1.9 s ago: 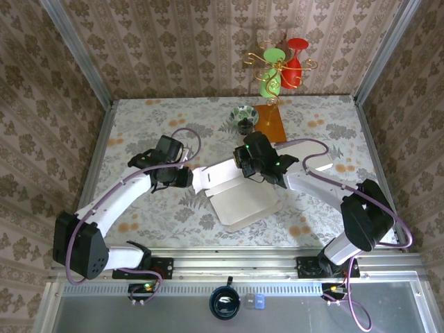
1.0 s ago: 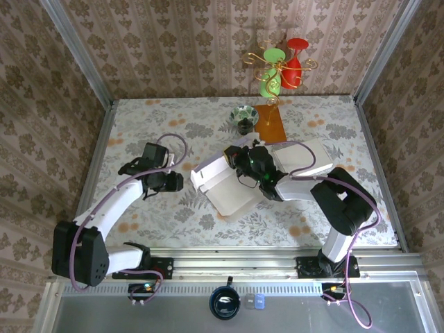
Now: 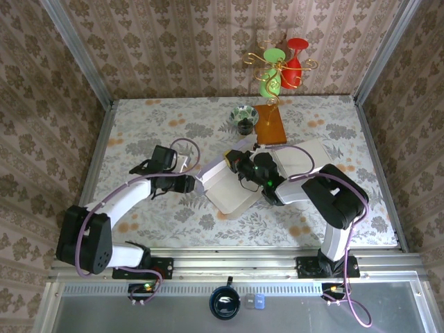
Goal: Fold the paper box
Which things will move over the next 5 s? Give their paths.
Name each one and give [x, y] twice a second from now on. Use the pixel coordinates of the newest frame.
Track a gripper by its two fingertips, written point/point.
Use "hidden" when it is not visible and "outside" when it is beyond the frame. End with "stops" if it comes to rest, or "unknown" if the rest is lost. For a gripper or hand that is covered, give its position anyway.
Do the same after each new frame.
robot's left gripper: [184, 183]/[193, 184] [190, 184]/[199, 187] [193, 185]/[203, 188] [197, 184]/[206, 188] [197, 186]/[206, 188] [201, 183]/[209, 185] [201, 182]/[208, 183] [202, 182]/[206, 182] [204, 180]/[206, 179] stops
robot's right gripper: [224, 154]/[224, 154] [224, 152]/[224, 153] [224, 153]/[224, 154] [224, 153]/[224, 153] [229, 156]/[229, 156] [227, 157]/[227, 157] [226, 158]/[226, 159] [225, 158]/[225, 159] [226, 157]/[227, 157] [226, 157]/[227, 159] [236, 148]/[240, 157]

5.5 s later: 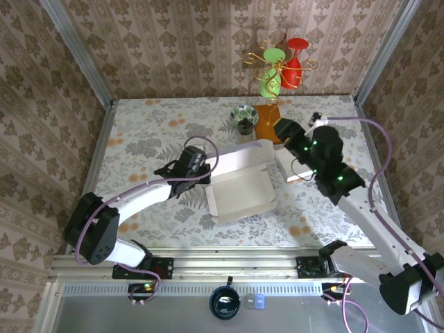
white and lilac paper box: [241, 181] [243, 171] [245, 160] [247, 150] [246, 150] [244, 149] [244, 149] [244, 152] [245, 153] [245, 156] [247, 158]
robot's left gripper: [205, 171]/[206, 171] [220, 158]/[220, 158] [227, 157]/[228, 157] [227, 156]/[228, 156] [227, 156]/[227, 156] [224, 155]/[225, 154] [224, 153]/[224, 153] [224, 156]/[224, 156] [224, 157]/[225, 157] [224, 159]/[224, 159] [223, 162]/[223, 161]
robot's right gripper: [276, 122]/[284, 130] [295, 121]/[304, 125] [285, 123]/[291, 126] [288, 139]/[293, 143] [278, 135]/[283, 139] [281, 132]/[286, 136] [282, 105]/[288, 108] [267, 118]/[273, 119] [264, 125]/[270, 125] [263, 129]/[269, 128] [260, 136]/[268, 133]

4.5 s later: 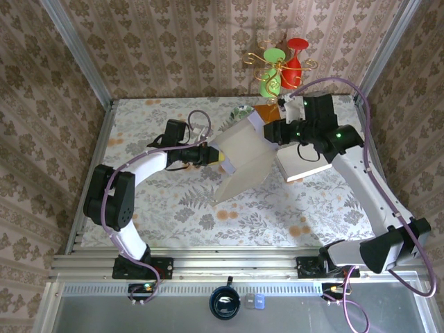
white and lilac paper box: [245, 156] [247, 158] [249, 160] [251, 161] [252, 162] [254, 163] [255, 164] [256, 164] [255, 165] [253, 166] [253, 169]
robot's left gripper: [224, 159]/[224, 159] [223, 162]/[223, 161] [221, 161]/[221, 161] [221, 164]/[222, 164] [218, 163]/[218, 163] stops
robot's right gripper: [263, 129]/[269, 128] [260, 136]/[268, 133] [260, 138]/[270, 134] [271, 138]/[274, 137] [273, 138]/[274, 137] [276, 139]/[276, 138] [277, 138]/[281, 137] [277, 139]/[280, 138] [274, 141]/[282, 139] [270, 139]/[280, 139] [271, 144]/[276, 144]

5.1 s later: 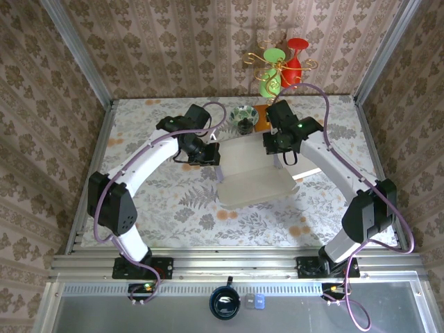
white and lilac paper box: [253, 170] [255, 171] [254, 172] [244, 178] [242, 181] [240, 183] [239, 185] [239, 186] [240, 185] [240, 182] [234, 185]
robot's left gripper: [216, 164]/[217, 164] [219, 164]/[220, 164] [219, 163]/[220, 163] [212, 172]/[213, 171] [212, 178]/[216, 178] [212, 178]/[216, 178] [214, 178]/[215, 178] [207, 176]/[219, 175] [185, 166]/[196, 162] [171, 192]/[180, 187] [193, 201]/[201, 197]
robot's right gripper: [272, 145]/[275, 144] [276, 144]/[280, 143] [277, 143]/[278, 143] [266, 156]/[267, 156] [267, 164]/[268, 164] [266, 165]/[267, 165] [266, 166]/[267, 166] [266, 166]/[267, 166] [273, 179]/[274, 180] [270, 195]/[270, 196] [251, 208]/[255, 215]

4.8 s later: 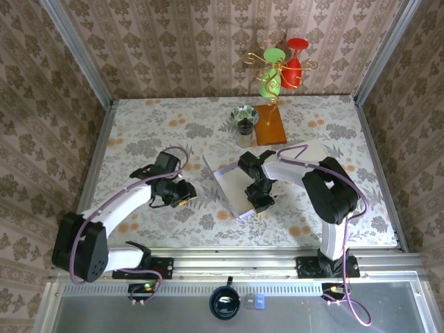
white and lilac paper box: [234, 187] [232, 182] [232, 182] [232, 182] [223, 178] [215, 175] [206, 171] [206, 170] [205, 169] [204, 169] [210, 169]
robot's left gripper: [186, 200]/[194, 196] [196, 199]/[203, 196] [199, 197]/[204, 193] [203, 190]/[207, 186] [202, 179]/[205, 176] [206, 166]/[209, 163] [209, 155]/[213, 152] [168, 135]/[178, 129] [163, 179]/[171, 174] [164, 194]/[171, 190] [165, 194]/[172, 190]
robot's right gripper: [256, 209]/[257, 211] [249, 192]/[256, 203] [271, 172]/[271, 172] [257, 183]/[257, 183] [243, 194]/[244, 194] [224, 198]/[224, 199] [213, 195]/[217, 198] [231, 177]/[239, 181] [236, 167]/[246, 167] [231, 170]/[239, 169] [236, 172]/[237, 172]

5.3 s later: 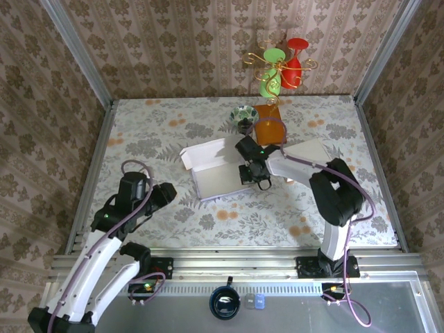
white and lilac paper box: [219, 169] [237, 171] [238, 171] [238, 171] [238, 171] [238, 171] [238, 169] [241, 160] [242, 164] [236, 172] [236, 173]
robot's left gripper: [167, 193]/[174, 189] [186, 184]/[195, 182] [195, 179]/[203, 176] [197, 163]/[206, 162] [195, 145]/[204, 148] [201, 149]/[209, 153] [209, 148]/[213, 150] [211, 150]/[212, 150] [211, 152]/[211, 153] [206, 155]/[207, 156] [206, 155]/[207, 155]
robot's right gripper: [249, 178]/[250, 178] [265, 188]/[266, 188] [263, 189]/[267, 189] [265, 176]/[277, 176] [275, 162]/[289, 160] [267, 157]/[280, 153] [266, 153]/[275, 150] [266, 152]/[269, 151] [269, 146]/[278, 144] [262, 148]/[270, 144] [262, 154]/[266, 153]

